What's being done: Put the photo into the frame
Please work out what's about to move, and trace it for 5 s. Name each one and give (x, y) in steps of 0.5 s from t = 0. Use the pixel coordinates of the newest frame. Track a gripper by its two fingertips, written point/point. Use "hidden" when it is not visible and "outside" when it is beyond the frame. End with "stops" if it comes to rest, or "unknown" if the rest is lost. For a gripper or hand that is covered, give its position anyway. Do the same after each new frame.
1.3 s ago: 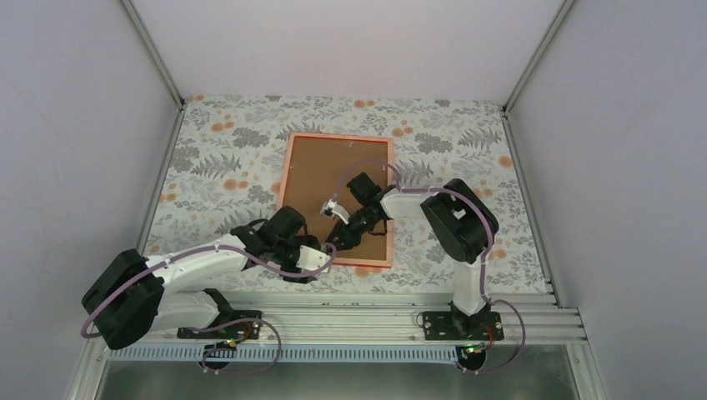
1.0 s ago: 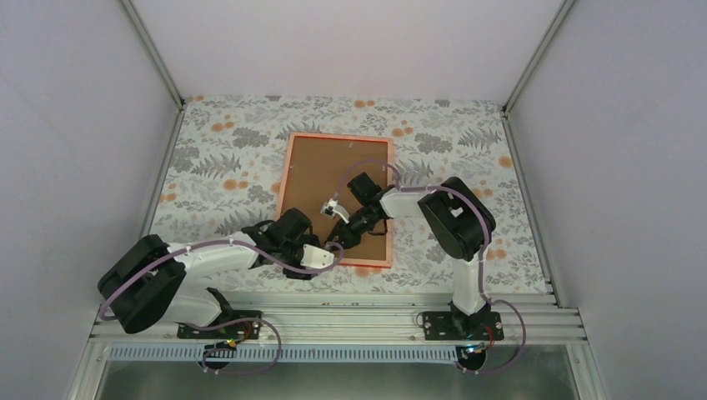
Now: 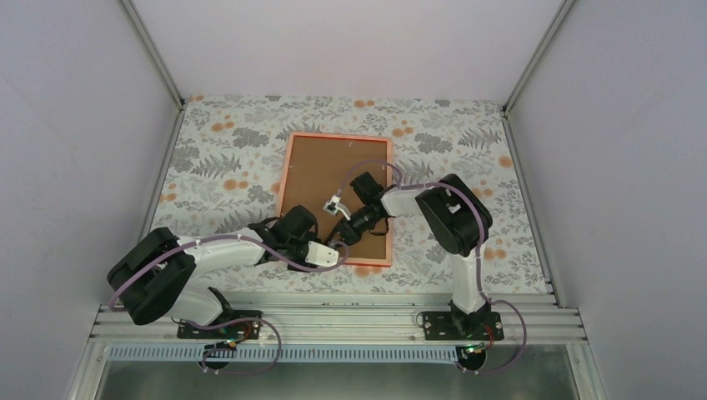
robot's left gripper: (323, 253)/(321, 264) (322, 256)/(320, 264) (339, 225)/(339, 243) (369, 207)/(371, 218) (373, 203)/(375, 211) (378, 205)/(379, 213) (379, 211)/(380, 218) (378, 201)/(381, 208) (378, 214)/(379, 220) (385, 211)/(386, 218) (390, 210)/(391, 215)
robot's right gripper: (327, 246)/(328, 244) (329, 243)/(329, 241) (347, 200)/(352, 193) (390, 192)/(402, 193) (379, 186)/(396, 186) (383, 184)/(399, 183) (385, 184)/(397, 183) (384, 183)/(395, 182) stops

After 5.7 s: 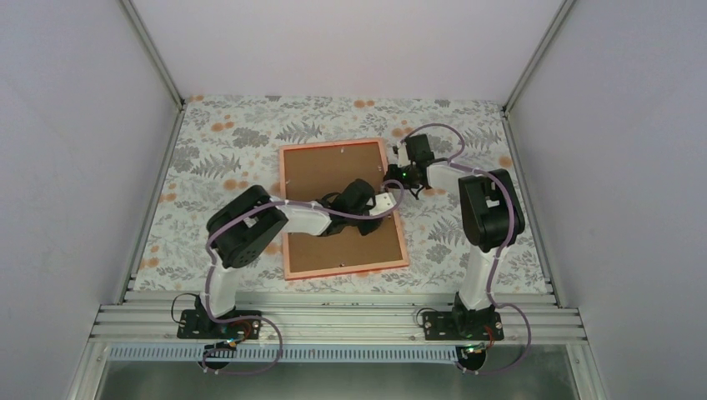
red picture frame with photo: (339, 206) (338, 209) (338, 209) (338, 209) (338, 209) (339, 208) (336, 212) (335, 215) (335, 215) (338, 224) (339, 227)
robot's left gripper: (382, 211)/(384, 215) (357, 202)/(361, 209) (299, 190)/(306, 199) (270, 204)/(284, 215) (274, 203)/(288, 213) (278, 204)/(287, 210) (279, 201)/(286, 207) (278, 200)/(285, 207) (278, 200)/(285, 207) (282, 210)/(289, 218) (291, 205)/(301, 217)
robot's right gripper: (385, 182)/(388, 182) (381, 192)/(404, 187) (383, 222)/(405, 207) (387, 222)/(407, 206) (387, 220)/(406, 206) (391, 218)/(402, 205) (388, 216)/(400, 201) (380, 220)/(388, 207) (379, 242)/(383, 229) (385, 195)/(395, 184) (393, 196)/(404, 187)

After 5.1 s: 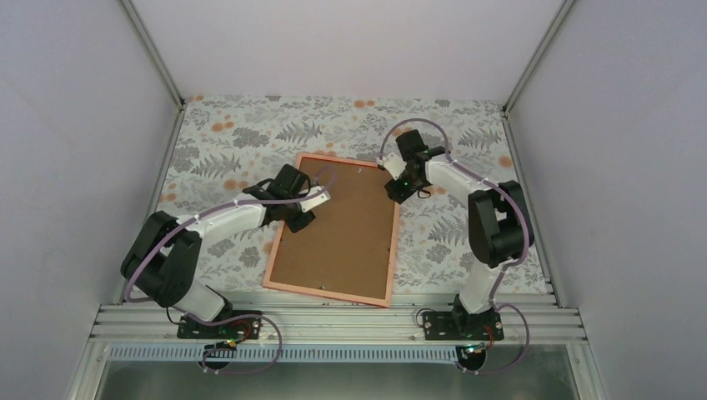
robot's left gripper: (303, 207)/(311, 219) (311, 214)/(317, 224) (312, 213)/(317, 223) (312, 213)/(317, 223) (313, 212)/(318, 221) (318, 207)/(324, 218) (346, 162)/(356, 178) (354, 153)/(366, 169) stops
robot's right gripper: (390, 197)/(401, 187) (392, 201)/(400, 193) (385, 190)/(394, 181) (393, 196)/(398, 189) (397, 196)/(399, 190) (383, 163)/(389, 155) (380, 162)/(389, 153) (375, 171)/(384, 162) stops

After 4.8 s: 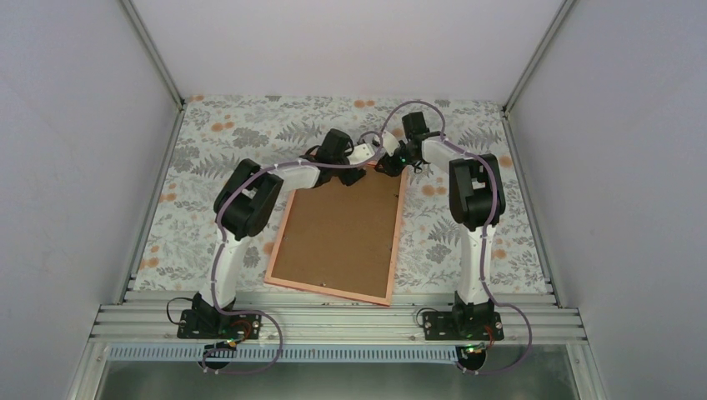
red picture frame with photo: (341, 225) (341, 225) (341, 225) (341, 225) (339, 223) (335, 221) (335, 221) (334, 219) (332, 215) (326, 205) (327, 197)
robot's left gripper: (355, 154)/(365, 173) (352, 150)/(361, 166) (347, 153)/(354, 169) (351, 155)/(352, 172) (360, 148)/(360, 163) (359, 150)/(358, 164) (365, 153)/(364, 167) (364, 152)/(362, 166) (368, 149)/(366, 162) (352, 158)/(352, 174) (328, 199)/(327, 218)
robot's right gripper: (377, 170)/(383, 163) (377, 169)/(382, 163) (377, 168)/(381, 163) (378, 167)/(381, 163) (378, 168)/(381, 164) (379, 167)/(381, 164) (379, 167)/(381, 164) (379, 167)/(381, 165) (380, 167)/(381, 165) (379, 162)/(381, 160) (375, 148)/(387, 137)

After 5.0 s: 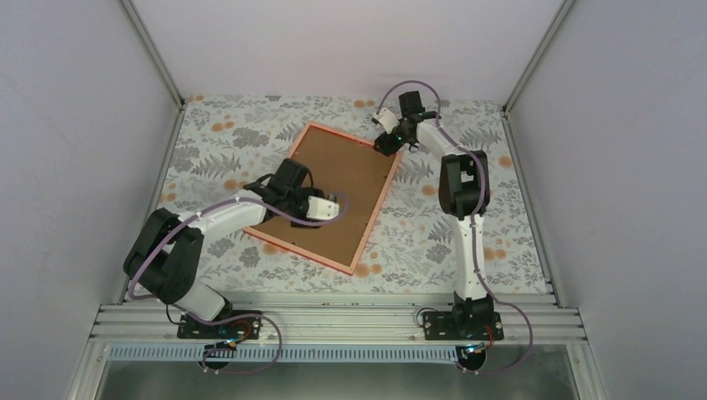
red picture frame with photo: (327, 197) (327, 197) (328, 197) (330, 196) (332, 195) (334, 194) (336, 194) (338, 193) (345, 179) (366, 133) (391, 88)
robot's left gripper: (327, 203)/(325, 222) (318, 244)/(313, 260) (327, 258)/(322, 271) (332, 250)/(328, 264) (335, 253)/(334, 260) (345, 249)/(344, 253) (352, 250)/(351, 255) (356, 250)/(356, 254) (359, 220)/(359, 239) (297, 115)/(320, 145) (254, 100)/(286, 119)
robot's right gripper: (375, 148)/(387, 137) (391, 138)/(409, 129) (408, 158)/(423, 160) (411, 170)/(423, 175) (408, 186)/(417, 196) (399, 190)/(406, 204) (381, 191)/(386, 207) (380, 192)/(382, 201) (383, 179)/(385, 183) (397, 144)/(400, 146) (418, 103)/(423, 99)

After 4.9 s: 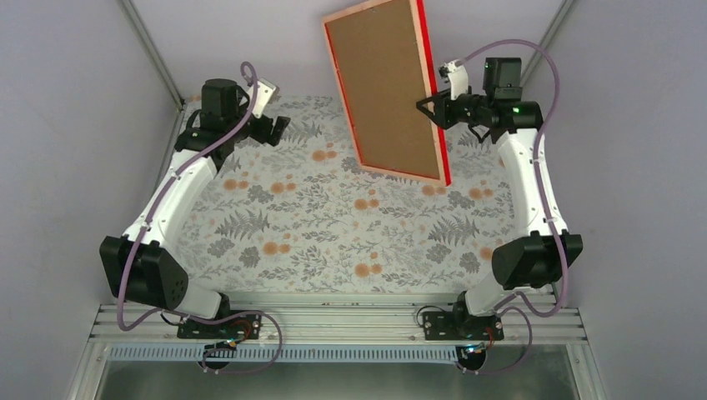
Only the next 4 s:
red picture frame with photo: (388, 88) (359, 125) (350, 166) (348, 184) (348, 191) stops
robot's left gripper: (257, 100)/(288, 120) (234, 94)/(269, 109) (225, 93)/(260, 107) (228, 98)/(263, 112) (228, 101)/(263, 115) (231, 109)/(265, 123) (248, 134)/(275, 149) (260, 164)/(278, 170) (268, 175)/(278, 177)
robot's right gripper: (418, 104)/(423, 101) (391, 126)/(395, 120) (352, 189)/(353, 181) (345, 223)/(345, 202) (334, 238)/(334, 202) (346, 190)/(357, 154) (407, 167)/(427, 152) (424, 173)/(440, 173) (418, 177)/(429, 179)

